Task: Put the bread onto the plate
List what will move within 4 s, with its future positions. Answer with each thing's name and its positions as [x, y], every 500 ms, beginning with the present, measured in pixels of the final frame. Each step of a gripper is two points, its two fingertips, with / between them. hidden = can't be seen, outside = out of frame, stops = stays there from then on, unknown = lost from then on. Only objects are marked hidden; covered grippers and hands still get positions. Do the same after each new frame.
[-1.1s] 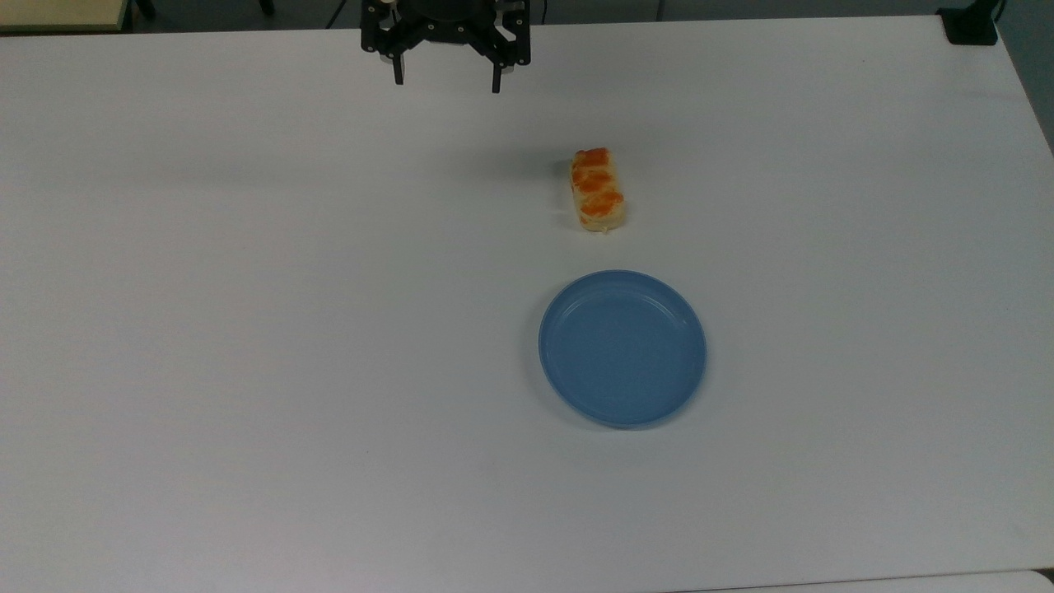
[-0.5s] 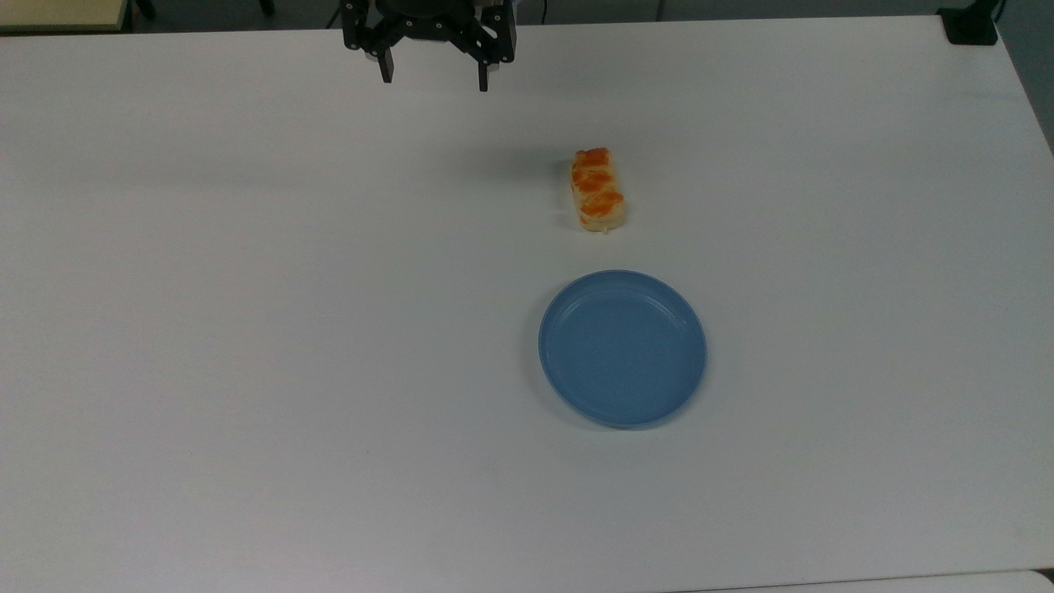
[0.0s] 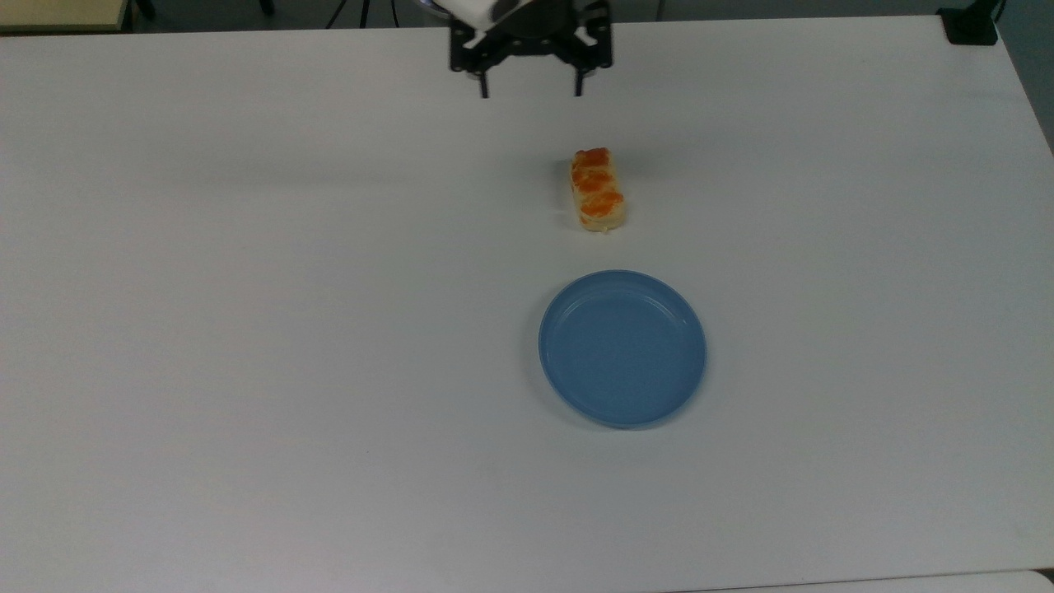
golden bread: [598, 189] [598, 189] [598, 189] [611, 184] [627, 152] [618, 248] [612, 331] [603, 357] [603, 357]
gripper: [477, 97]/[567, 98] [562, 119]/[642, 114] [559, 187]/[623, 180] [583, 200]/[608, 198] [618, 145]/[644, 144] [597, 249]/[628, 250] [590, 341]/[635, 344] [578, 336]/[654, 341] [484, 155]/[575, 169]

